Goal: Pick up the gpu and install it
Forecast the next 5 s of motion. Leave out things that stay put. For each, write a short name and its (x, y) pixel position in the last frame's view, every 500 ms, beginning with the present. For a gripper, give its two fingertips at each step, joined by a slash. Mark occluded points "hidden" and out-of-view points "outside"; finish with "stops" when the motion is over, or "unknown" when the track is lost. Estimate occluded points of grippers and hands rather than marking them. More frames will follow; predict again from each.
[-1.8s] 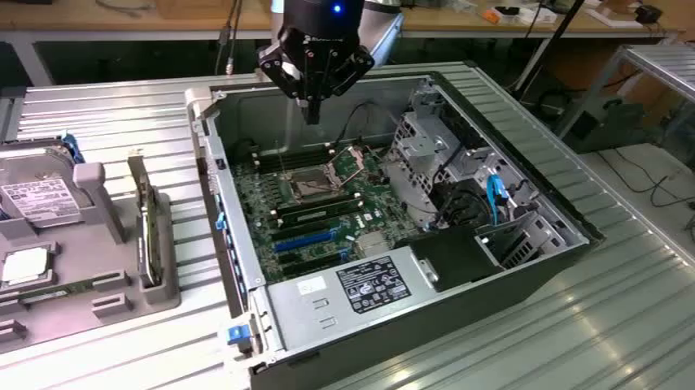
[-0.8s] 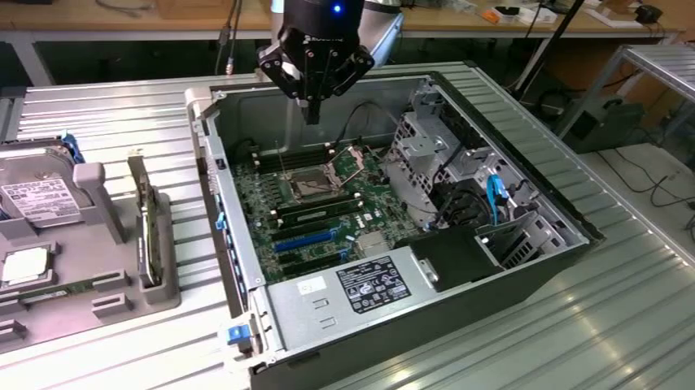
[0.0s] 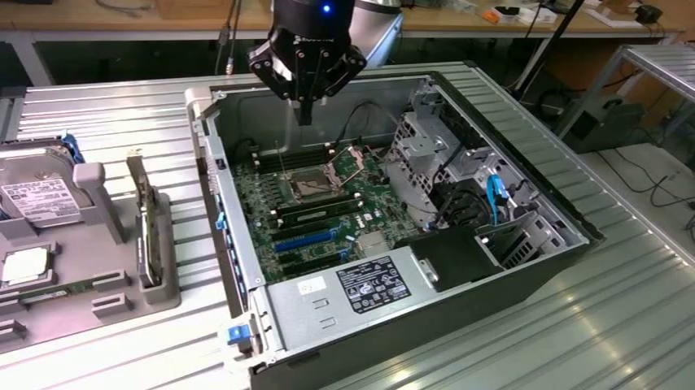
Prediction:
gripper: (302, 118)/(301, 118) (299, 119)/(299, 119) (296, 119)/(295, 119) (290, 120)/(290, 120) (286, 120)/(286, 120) (282, 121)/(281, 121) (278, 121)/(278, 121) (274, 122)/(274, 122) (272, 122)/(271, 122) (267, 123)/(267, 123) (264, 123)/(263, 123)

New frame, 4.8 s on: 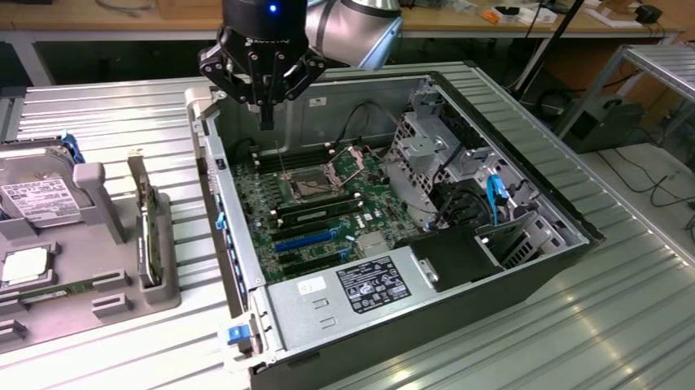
gripper: (265, 123)/(264, 123) (260, 123)/(260, 123) (256, 124)/(255, 124) (252, 124)/(252, 124) (248, 125)/(247, 125) (245, 125)/(244, 125) (242, 126)/(241, 126) (238, 126)/(237, 126) (233, 127)/(233, 127) (229, 127)/(229, 127) (224, 128)/(223, 128)

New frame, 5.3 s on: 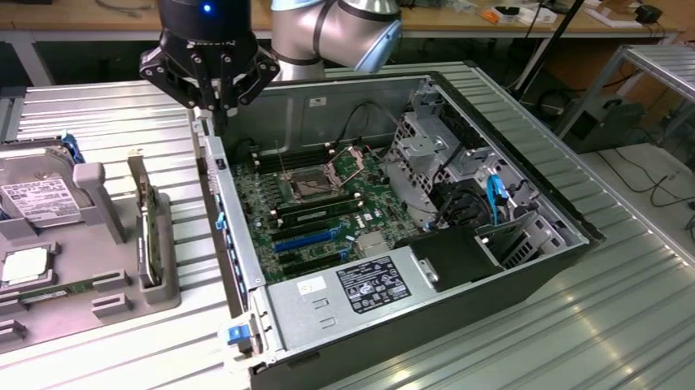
gripper: (221, 128)/(220, 128) (215, 129)/(215, 129) (208, 130)/(208, 130) (205, 130)/(204, 130) (199, 131)/(198, 131) (193, 132)/(192, 132) (186, 133)/(185, 133) (181, 133)/(180, 133) (177, 134)/(176, 134) (171, 135)/(170, 135) (165, 136)/(164, 136)

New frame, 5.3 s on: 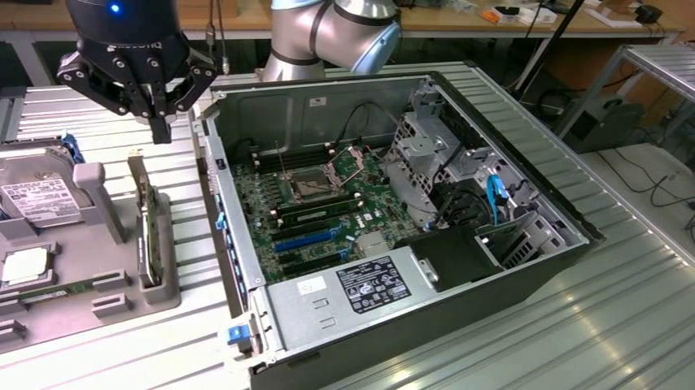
gripper: (162, 136)/(161, 136) (154, 137)/(154, 137) (147, 138)/(147, 138) (142, 138)/(141, 138) (135, 139)/(135, 139) (130, 140)/(129, 140) (124, 141)/(123, 141) (117, 142)/(116, 142) stops

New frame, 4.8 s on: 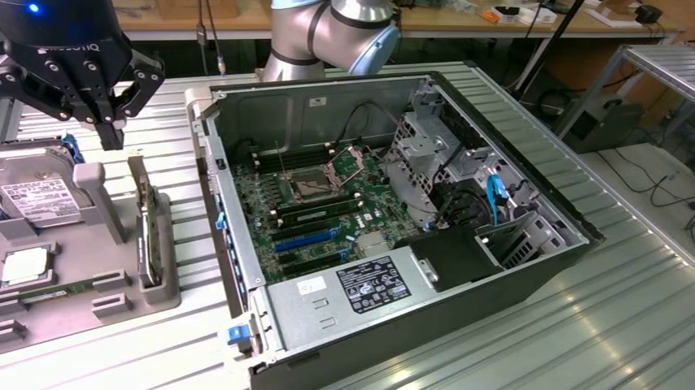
gripper: (114, 142)/(113, 142) (115, 142)/(113, 142) (128, 141)/(99, 143) (134, 139)/(92, 143) (134, 139)/(92, 143) (135, 140)/(92, 143) (135, 141)/(92, 145) (136, 145)/(94, 148) (137, 147)/(95, 151) (138, 150)/(96, 154) (139, 156)/(98, 160)

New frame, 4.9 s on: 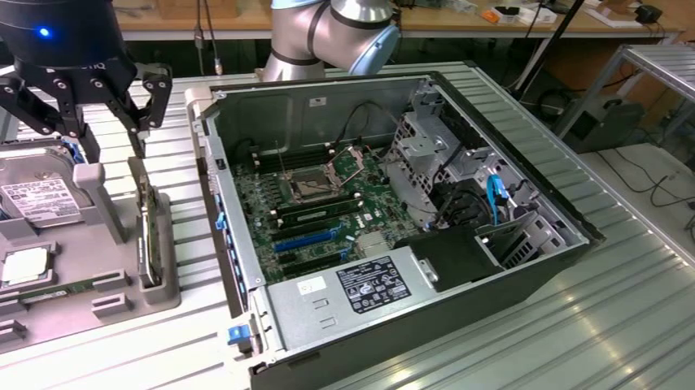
gripper: (139, 153)/(97, 157) (140, 162)/(98, 166) (141, 169)/(99, 173) (141, 170)/(99, 174) (142, 171)/(100, 175) (142, 173)/(101, 177) (144, 176)/(102, 180) (144, 178)/(103, 182) (145, 180)/(104, 185) stops

